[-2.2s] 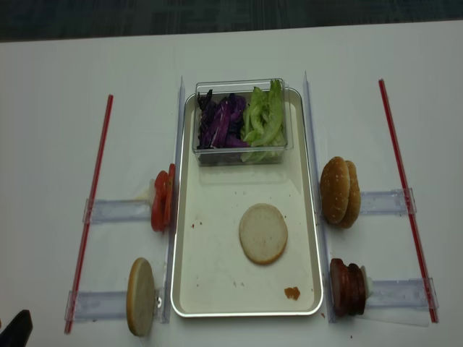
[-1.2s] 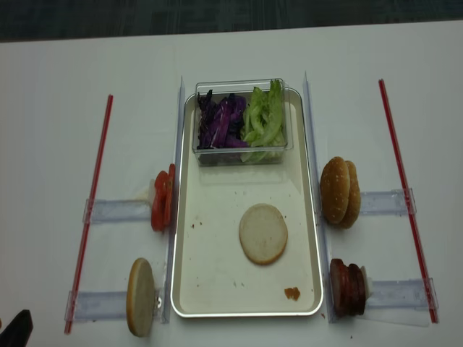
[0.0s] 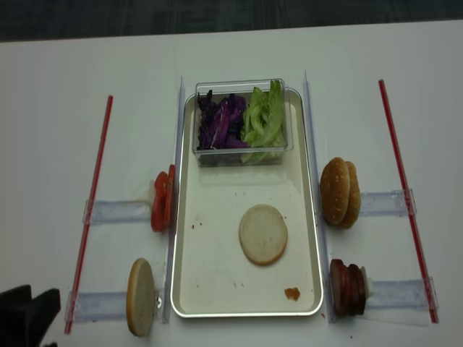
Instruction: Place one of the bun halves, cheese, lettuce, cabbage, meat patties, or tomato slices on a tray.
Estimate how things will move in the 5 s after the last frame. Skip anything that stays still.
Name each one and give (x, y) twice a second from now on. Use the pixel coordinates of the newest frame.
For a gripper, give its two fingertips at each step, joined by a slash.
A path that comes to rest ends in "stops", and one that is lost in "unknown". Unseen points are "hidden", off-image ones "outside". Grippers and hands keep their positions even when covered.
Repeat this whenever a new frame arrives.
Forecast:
black robot gripper: (58, 291)/(55, 344) (67, 206)/(65, 230) (84, 127)/(59, 132) (93, 121)/(68, 125) (125, 135)/(100, 137) (154, 156)/(130, 157) (163, 172)/(141, 173) (173, 189)/(151, 189) (177, 194)/(156, 194) (181, 198)/(160, 198) (177, 201)/(162, 200)

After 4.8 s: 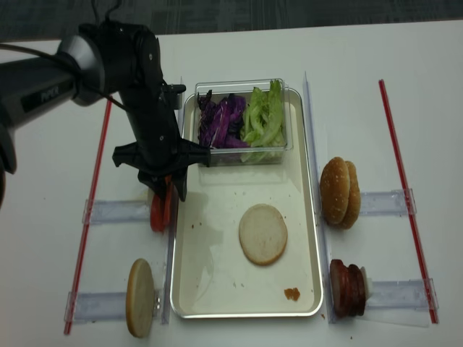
red tomato slice: (169, 194) (166, 195) (166, 187) (167, 177) (168, 167) (176, 190) (211, 237) (243, 227) (261, 219) (267, 215) (270, 218)
black robot gripper: (183, 201)/(163, 200) (169, 200)/(162, 198) (168, 192)/(161, 190) (168, 180)/(161, 178) (169, 168)/(163, 165) (179, 194)/(173, 192) (213, 241)/(208, 239) (245, 232)/(241, 231) (263, 224)/(259, 226) (270, 218)/(265, 222) (272, 221)/(268, 225)

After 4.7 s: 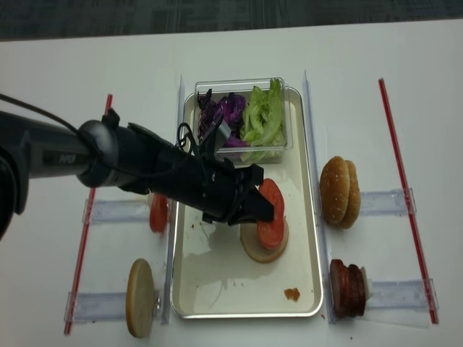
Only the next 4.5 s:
red tomato slice: (270, 214) (270, 221) (270, 223) (269, 224) (267, 224) (266, 223) (259, 228) stops
black robot gripper: (273, 216)/(268, 220) (272, 224)/(268, 228) (273, 225)/(268, 229) (275, 223)/(263, 231) (275, 221)/(258, 229) (274, 220)/(254, 227) (260, 218)/(242, 223) (238, 189)/(220, 190) (217, 164)/(198, 164) (179, 134)/(158, 133)

